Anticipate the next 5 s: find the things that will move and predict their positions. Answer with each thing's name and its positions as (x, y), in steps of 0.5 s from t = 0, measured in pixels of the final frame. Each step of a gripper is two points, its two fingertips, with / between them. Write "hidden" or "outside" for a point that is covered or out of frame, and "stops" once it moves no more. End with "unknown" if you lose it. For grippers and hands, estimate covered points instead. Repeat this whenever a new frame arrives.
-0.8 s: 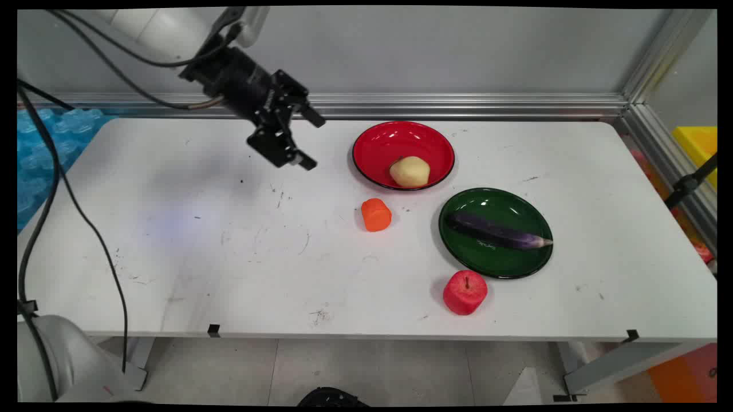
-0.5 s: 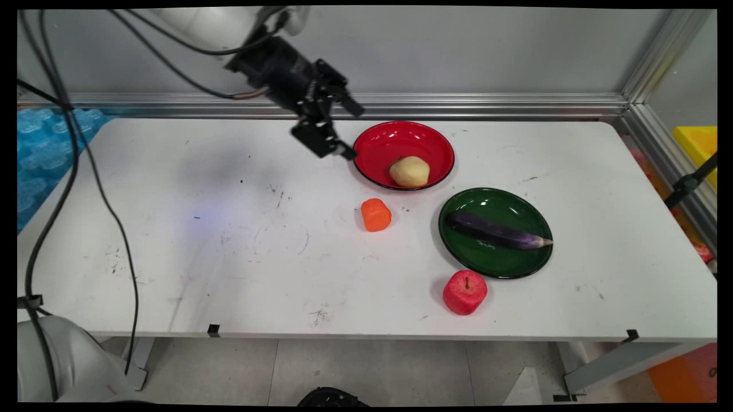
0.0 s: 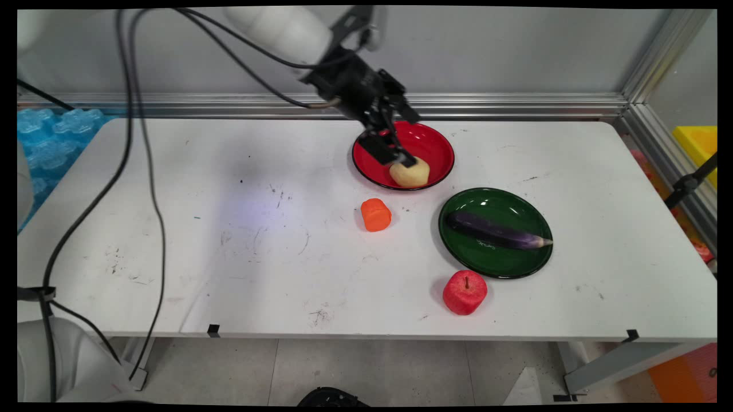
purple eggplant: (496, 231) (496, 231) (496, 231) (496, 231) (497, 230) (494, 223) (484, 206) (456, 202) (408, 219) (377, 237) (374, 248)
black robot gripper: (412, 162)/(417, 119) (453, 184)/(458, 143) (470, 208)/(478, 168) (471, 229)/(484, 195) (474, 231)/(484, 208) (474, 226)/(480, 210) (464, 212)/(468, 196) (434, 209)/(439, 191) (383, 225)/(389, 207) (354, 246)/(362, 225) (357, 261)/(364, 234)

